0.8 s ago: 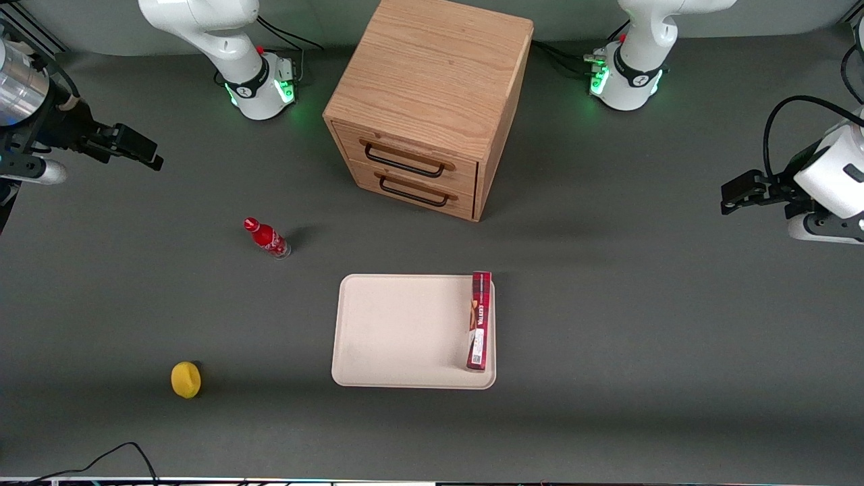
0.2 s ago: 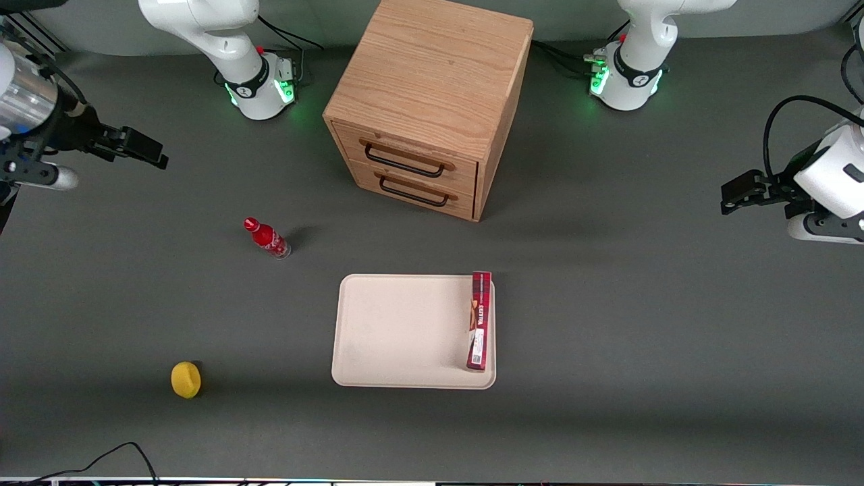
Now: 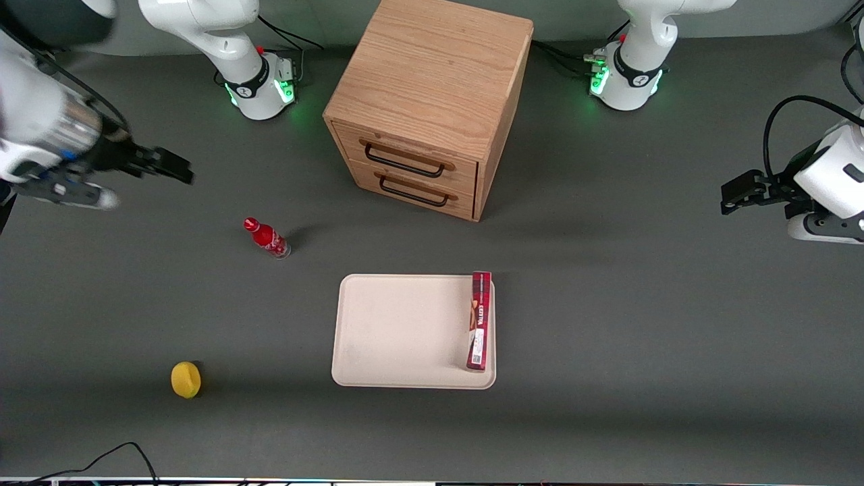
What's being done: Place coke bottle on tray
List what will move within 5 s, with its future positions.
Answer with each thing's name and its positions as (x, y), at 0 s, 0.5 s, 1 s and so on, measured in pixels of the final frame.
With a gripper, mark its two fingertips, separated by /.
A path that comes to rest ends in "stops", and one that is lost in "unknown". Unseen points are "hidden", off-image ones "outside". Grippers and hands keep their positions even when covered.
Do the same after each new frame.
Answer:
red coke bottle: (267, 238) (267, 238) (267, 238) (247, 232) (223, 225) (250, 238) (325, 307) (346, 334) (348, 344) stops
gripper: (149, 176)/(194, 181) (237, 223)/(274, 230) (243, 230)/(273, 235) (252, 233)/(264, 235) (195, 217)/(209, 219) (205, 221)/(220, 224) (310, 310)/(321, 319) (332, 337)/(342, 345) (326, 336)/(346, 353) (240, 255)/(287, 274) (120, 164)/(174, 174)

